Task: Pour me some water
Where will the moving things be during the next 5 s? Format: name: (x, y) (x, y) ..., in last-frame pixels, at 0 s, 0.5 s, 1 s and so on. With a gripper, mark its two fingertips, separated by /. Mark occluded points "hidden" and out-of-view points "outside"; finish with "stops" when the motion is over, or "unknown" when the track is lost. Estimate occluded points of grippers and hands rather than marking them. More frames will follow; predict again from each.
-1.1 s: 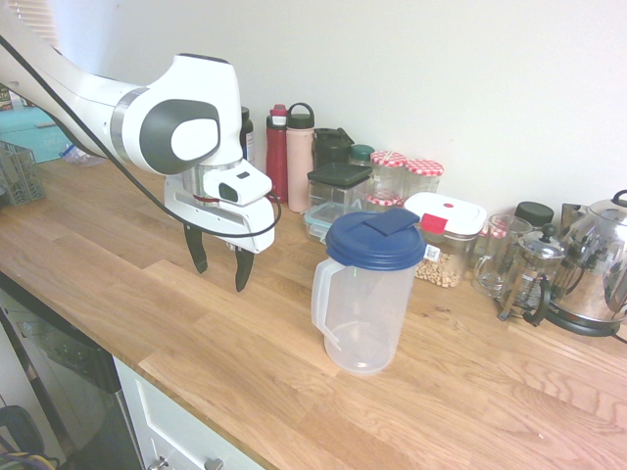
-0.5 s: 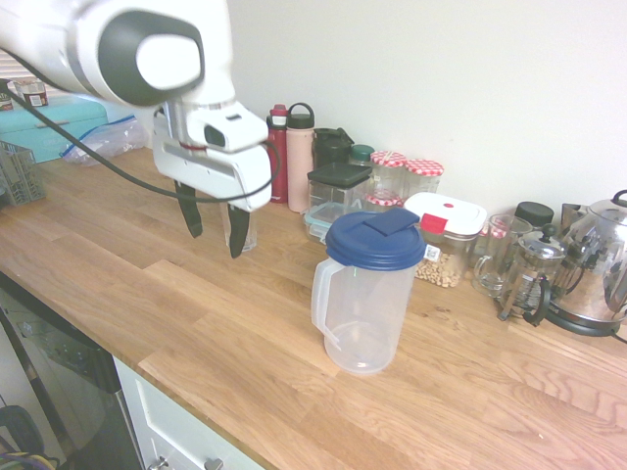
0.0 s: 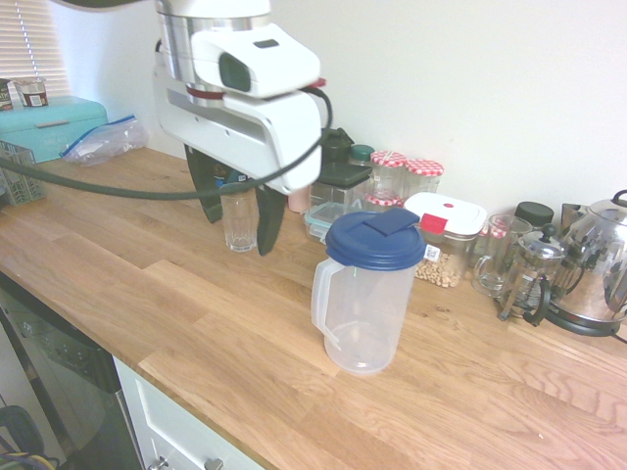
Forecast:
clear plastic pitcher with blue lid: (368, 290) (368, 290) (368, 290) (368, 290) (368, 290) (359, 282) (329, 253) (266, 194) (252, 192) (248, 203) (253, 212)
gripper: (263, 241)/(218, 213) (321, 286)/(268, 257) (360, 298)/(309, 275) (358, 297)/(314, 278) (341, 294)/(317, 284) (333, 290)/(328, 288) (312, 236)/(307, 235) (251, 174)/(246, 174) (253, 160)/(248, 161) (248, 175)/(244, 176) (252, 176)/(248, 177)

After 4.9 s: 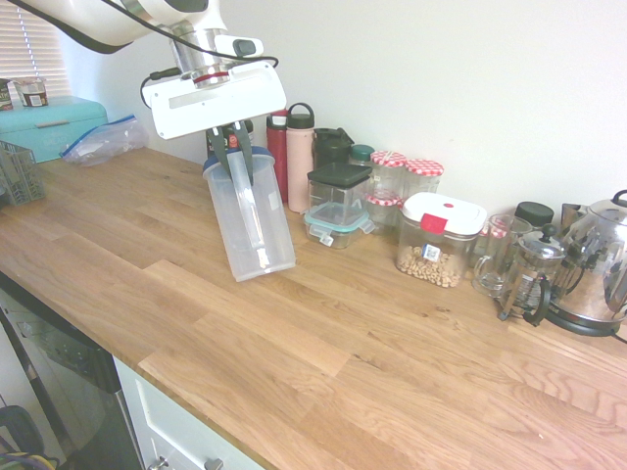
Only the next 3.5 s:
clear plastic pitcher with blue lid: (249, 211) (263, 213) (262, 211) (276, 194) (291, 177) (341, 232) (374, 252) (375, 256)
gripper: (248, 178)/(244, 179) (259, 175)/(255, 176) (257, 170)/(253, 171) (252, 148)/(248, 149) (285, 137)/(281, 138) (334, 229)/(330, 228) (358, 251)/(354, 249) (349, 261)/(346, 260)

